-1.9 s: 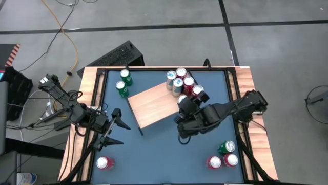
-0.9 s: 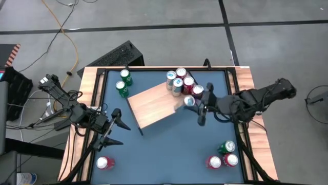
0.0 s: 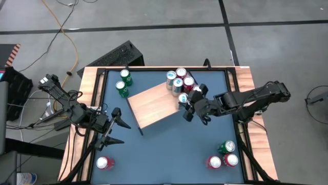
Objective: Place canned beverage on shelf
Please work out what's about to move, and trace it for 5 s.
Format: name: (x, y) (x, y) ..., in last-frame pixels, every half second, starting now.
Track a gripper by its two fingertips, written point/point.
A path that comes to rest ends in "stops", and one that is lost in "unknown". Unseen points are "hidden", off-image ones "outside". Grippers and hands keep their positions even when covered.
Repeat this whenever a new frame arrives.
robot's left gripper: (131, 128)/(125, 142) (131, 128)/(125, 142) (131, 128)/(125, 142) (131, 128)/(125, 142) (131, 128)/(125, 142) (131, 129)/(125, 142) (132, 126)/(128, 139) (135, 122)/(133, 134) (136, 118)/(135, 131) stops
robot's right gripper: (180, 101)/(183, 95) (180, 98)/(183, 92) (181, 96)/(184, 91) (180, 98)/(186, 89) (178, 97)/(184, 87) (179, 93)/(186, 84) (181, 102)/(185, 90) (203, 145)/(205, 132) (210, 162)/(210, 149) (212, 167)/(211, 154) (215, 169)/(212, 156)

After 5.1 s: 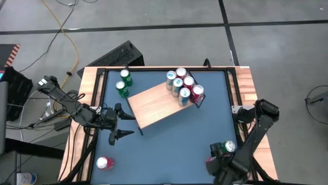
red soda can: (213, 162) (212, 162) hidden (200, 155) (188, 150) (172, 128) (164, 107) (160, 91) (158, 87) (156, 88) (157, 85)
robot's right gripper: (217, 170)/(213, 157) (215, 168)/(210, 157) (208, 165)/(207, 156) (197, 156)/(199, 148) (185, 152)/(187, 143) (172, 132)/(173, 122) (163, 111)/(162, 102) (160, 92)/(160, 84) (158, 86)/(158, 78) (156, 87)/(155, 80) (156, 85)/(156, 77)

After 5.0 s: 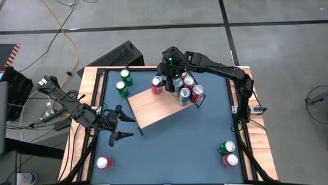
robot's right gripper: (156, 85)/(156, 77) (158, 87)/(157, 78) (158, 86)/(157, 76) (162, 87)/(161, 75) (194, 127)/(194, 115) (223, 158)/(228, 148) (233, 162)/(244, 156) (231, 161)/(240, 155) (229, 161)/(240, 154) (227, 162)/(238, 155) (226, 163)/(235, 157)

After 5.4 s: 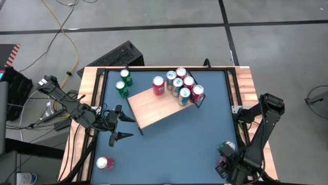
red soda can: (224, 163) (201, 154) (185, 134) (172, 112) (168, 104) (169, 102) (169, 101) hidden (170, 99) stops
robot's right gripper: (224, 165)/(231, 160) (204, 157)/(209, 149) (182, 127)/(184, 117) (177, 111)/(176, 100) (171, 108)/(168, 98) (173, 102)/(169, 93) (173, 104)/(168, 92) (168, 101)/(163, 90) (173, 102)/(170, 92) (174, 94)/(174, 94) (172, 93)/(172, 93)

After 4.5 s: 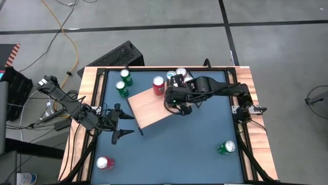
robot's right gripper: (174, 94)/(174, 94) (172, 93)/(172, 93) (171, 95)/(171, 95) (176, 108)/(176, 108) (172, 104)/(172, 104) (173, 103)/(173, 103) (174, 98)/(174, 98) (171, 97)/(171, 97) (176, 114)/(176, 114) (200, 157)/(199, 147) (195, 157)/(196, 144)

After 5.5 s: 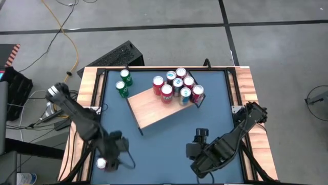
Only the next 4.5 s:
red soda can: (106, 163) (106, 163) (106, 163) (106, 163) (106, 163) (106, 163) (106, 163) (110, 161) (127, 156) (140, 161)
robot's left gripper: (124, 150)/(122, 162) (106, 159)/(107, 172) (102, 155)/(104, 168) (102, 155)/(105, 167) (103, 154)/(105, 167) (103, 155)/(105, 169) (102, 156)/(103, 169) (107, 155)/(109, 166) (121, 153)/(128, 160) (134, 158)/(139, 167)
robot's right gripper: (193, 154)/(194, 142) (192, 154)/(193, 143) (189, 157)/(189, 145) (189, 158)/(188, 146) (188, 158)/(188, 146) (188, 159)/(187, 146) (188, 159)/(187, 147) (188, 160)/(187, 147) (187, 158)/(186, 146) (185, 157)/(185, 145)

